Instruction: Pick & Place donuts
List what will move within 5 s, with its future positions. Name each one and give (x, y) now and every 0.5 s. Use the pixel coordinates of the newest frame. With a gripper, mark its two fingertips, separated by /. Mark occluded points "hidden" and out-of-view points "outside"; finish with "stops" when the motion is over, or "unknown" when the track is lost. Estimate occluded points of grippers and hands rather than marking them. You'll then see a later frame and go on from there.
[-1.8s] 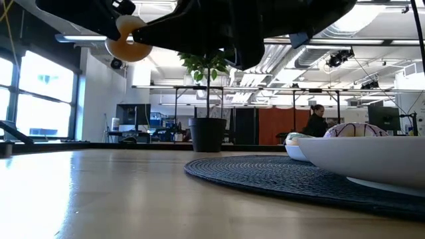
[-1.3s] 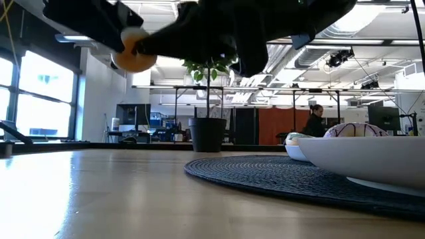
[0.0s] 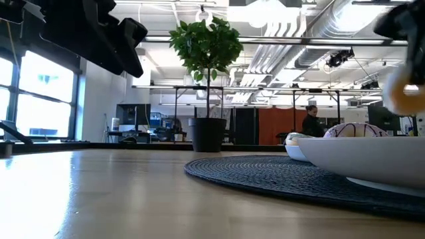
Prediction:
white-frosted donut: (411, 90) (417, 108) (422, 127) hidden hidden hidden hidden hidden hidden hidden hidden
robot's left gripper: (137, 76)/(120, 74) (138, 75)/(118, 75) (138, 75)/(118, 75) (136, 76)/(118, 73) (123, 74)/(112, 67) (88, 46)/(87, 40) (87, 46)/(78, 36) (94, 49)/(87, 40) (98, 67)/(92, 59) (101, 58)/(95, 51) (108, 51)/(102, 44)
robot's right gripper: (408, 80)/(404, 81) outside outside outside (322, 83)/(311, 94) (289, 18)/(284, 25) outside/(301, 1) (338, 2)/(330, 12) (339, 30)/(332, 36) (341, 37)/(332, 42) (341, 41)/(332, 45)

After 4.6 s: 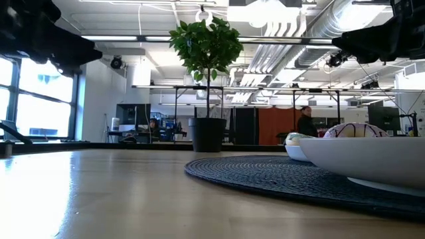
robot's left gripper: (101, 55)/(94, 46) (112, 57)/(108, 51) (118, 75)/(116, 70) stops
robot's right gripper: (341, 37)/(332, 42) (337, 45)/(330, 48) (339, 59)/(331, 62) (351, 55)/(337, 60) (356, 57)/(339, 62) stops

